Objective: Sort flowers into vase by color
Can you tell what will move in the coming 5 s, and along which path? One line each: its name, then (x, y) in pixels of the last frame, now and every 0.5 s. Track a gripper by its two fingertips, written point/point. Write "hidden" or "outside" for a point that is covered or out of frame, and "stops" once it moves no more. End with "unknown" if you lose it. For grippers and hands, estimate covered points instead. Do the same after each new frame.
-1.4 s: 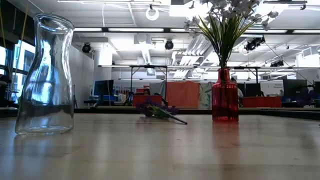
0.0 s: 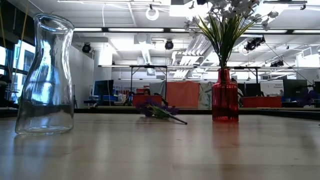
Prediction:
white flower bunch with green leaves: (226, 30) (226, 30) (226, 30) (226, 30) (224, 32) (222, 33) stops
robot's left gripper: outside outside outside outside (142, 8)/outside outside outside outside outside outside (145, 1)/outside
robot's right gripper: outside outside outside outside outside outside (205, 24)/(205, 24) (208, 20)/(208, 20) (208, 24)/(208, 24) (208, 20)/(208, 20) (212, 26)/(212, 26)

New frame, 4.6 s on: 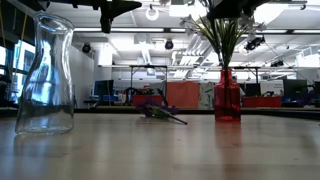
red ribbed glass vase: (227, 98) (227, 98) (227, 98) (227, 98) (228, 98) (231, 98) (232, 98) (231, 98) (230, 98) (228, 98) (234, 98)
robot's left gripper: outside (145, 2)/outside (145, 4)/outside (145, 6)/outside (144, 6)/outside (144, 6)/outside (144, 6)/outside (144, 6)/outside (144, 8)/outside (144, 7)/outside (144, 9)/outside
robot's right gripper: (208, 17)/(208, 17) (212, 25)/(212, 25) (210, 21)/(210, 21) (209, 30)/(209, 30) (212, 39)/(212, 39) (216, 48)/(216, 48) (218, 53)/(218, 53) (215, 48)/(217, 49) (208, 29)/(212, 34) (207, 21)/(209, 24) (215, 40)/(215, 40)

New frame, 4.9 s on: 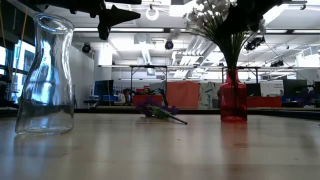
red ribbed glass vase: (234, 98) (234, 98) (234, 98) (235, 98) (236, 98) (238, 98) (239, 98) (243, 98) (248, 97) (254, 97) (255, 97)
white flower bunch with green leaves: (223, 33) (223, 36) (225, 35) (227, 33) (229, 31) (230, 30) (234, 29) (240, 28) (245, 26) (250, 24) (251, 23)
robot's left gripper: (144, 9)/outside (144, 9)/outside (144, 10)/outside (144, 11)/outside (143, 11)/(145, 0) (143, 11)/(145, 0) (143, 11)/outside (143, 12)/outside (143, 13)/(145, 1) outside outside
robot's right gripper: (216, 37)/(216, 37) (212, 41)/(213, 41) (215, 10)/(219, 18) outside/(217, 4) outside outside outside outside outside outside outside

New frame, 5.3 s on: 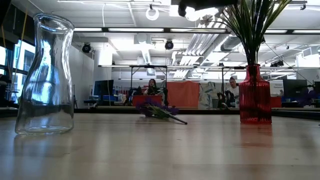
red ribbed glass vase: (255, 97) (254, 97) (253, 97) (251, 98) (249, 98) stops
white flower bunch with green leaves: (251, 24) (250, 25) (250, 26) (249, 27) stops
robot's left gripper: outside outside (259, 2)/outside (261, 13)/(261, 13) (257, 25)/(257, 25) (256, 27)/(256, 27) (255, 27)/(255, 27) (253, 23)/(253, 23) outside outside outside

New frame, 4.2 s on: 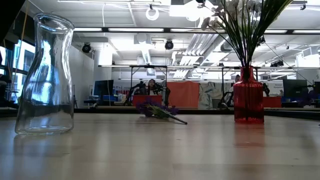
robot's left gripper: outside outside outside outside outside outside outside outside (146, 58)/(156, 51) (152, 102)/(162, 96) (163, 96)/(173, 89)
robot's right gripper: outside outside outside outside outside outside outside outside outside outside/(188, 3) outside/(197, 4)

